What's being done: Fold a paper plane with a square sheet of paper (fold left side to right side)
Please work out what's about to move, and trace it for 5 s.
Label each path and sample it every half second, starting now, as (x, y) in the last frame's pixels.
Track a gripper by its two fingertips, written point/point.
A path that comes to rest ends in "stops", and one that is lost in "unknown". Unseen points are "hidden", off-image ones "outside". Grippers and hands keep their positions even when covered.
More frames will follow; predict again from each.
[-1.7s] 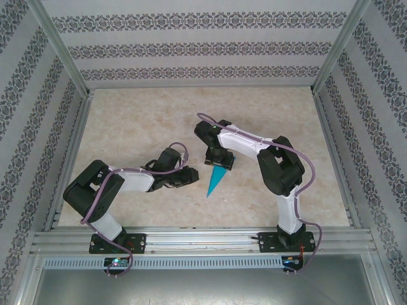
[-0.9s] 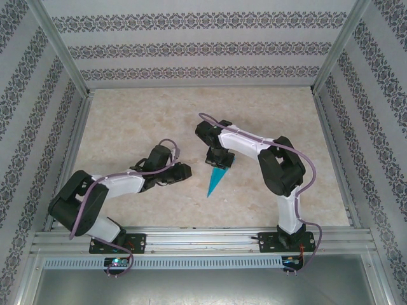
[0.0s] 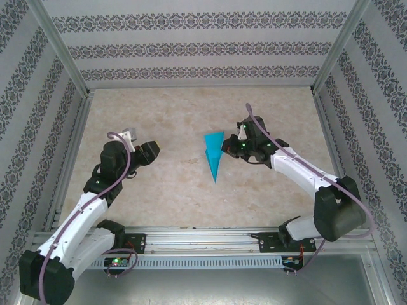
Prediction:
blue folded paper plane: (214, 152) (202, 159) (191, 167) (192, 167) (193, 167) (193, 167) (193, 167) (193, 167) (193, 167) (194, 168) (197, 163)
robot's left gripper: (151, 146)/(158, 144) (152, 147)/(160, 144) (154, 149)/(161, 146) (154, 150)/(162, 147) (150, 150)/(159, 147) (143, 153)/(159, 153) (138, 157)/(157, 157) stops
robot's right gripper: (222, 148)/(222, 148) (197, 161)/(197, 161) (198, 163)/(198, 163) (199, 162)/(203, 164) (202, 161)/(212, 162) (193, 173)/(205, 174) (188, 174)/(200, 175) (189, 175)/(198, 175) (190, 175)/(196, 175) (192, 176)/(195, 176) (196, 175)/(196, 175)

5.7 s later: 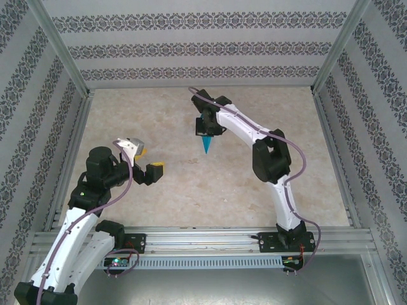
robot's left gripper: (147, 151)/(164, 164) (156, 159)/(169, 176) (156, 158)/(169, 176) (156, 158)/(169, 176) (156, 158)/(169, 176) (156, 159)/(169, 176) (155, 160)/(169, 177) (151, 158)/(166, 173) (148, 153)/(165, 165) (146, 152)/(164, 163) (145, 149)/(164, 159)
robot's right gripper: (206, 135)/(206, 135) (205, 138)/(205, 138) (205, 140)/(205, 140) (203, 142)/(206, 142) (200, 142)/(208, 142) (201, 139)/(209, 140) (200, 139)/(210, 139) (196, 137)/(219, 136) (210, 139)/(233, 139) (234, 139)/(257, 139) (261, 144)/(286, 145)

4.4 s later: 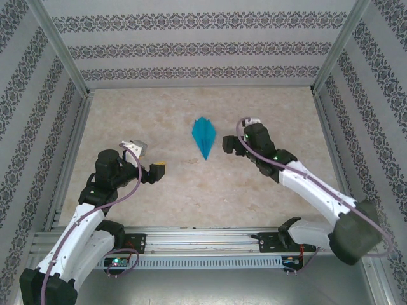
robot's left gripper: (147, 152)/(165, 163) (145, 150)/(164, 160) (146, 149)/(165, 159) (145, 149)/(164, 158) (144, 148)/(164, 158) (132, 145)/(155, 151) (120, 149)/(144, 152) (129, 147)/(151, 151) (134, 144)/(155, 149) (134, 143)/(156, 148) (126, 143)/(148, 146)
robot's right gripper: (228, 139)/(251, 139) (255, 143)/(280, 143) (281, 157)/(304, 162) (270, 150)/(292, 152) (261, 143)/(282, 142) (264, 136)/(286, 136) stops

